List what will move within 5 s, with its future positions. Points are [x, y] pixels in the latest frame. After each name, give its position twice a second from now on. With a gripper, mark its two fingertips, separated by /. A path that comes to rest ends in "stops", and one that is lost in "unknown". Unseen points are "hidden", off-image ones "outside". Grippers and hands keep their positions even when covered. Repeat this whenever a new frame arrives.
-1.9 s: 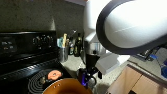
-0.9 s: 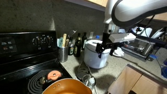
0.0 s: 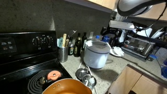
gripper: [113, 41]/[103, 39] [113, 41]/[103, 39] [116, 41]/[106, 39] [116, 39]/[107, 37] [115, 40]/[106, 37] [112, 40]/[109, 39] [110, 40]/[110, 40] [110, 41]/[110, 41] [110, 41]/[110, 41] [111, 41]/[111, 41] [109, 40]/[109, 40]

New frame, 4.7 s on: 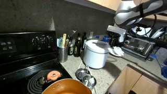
gripper: [111, 41]/[111, 41] [109, 39]/[108, 39] [108, 38]/[108, 38] [108, 39]/[108, 39] [109, 41]/[109, 41] [109, 41]/[109, 41] [109, 42]/[109, 42] [108, 42]/[108, 42] stops

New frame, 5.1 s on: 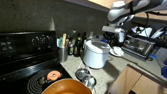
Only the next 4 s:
gripper: [108, 43]/[108, 43] [107, 44]/[107, 44] [106, 46]/[106, 46] [106, 43]/[106, 43] [108, 41]/[108, 41] [110, 41]/[110, 41] [111, 41]/[110, 41] stops

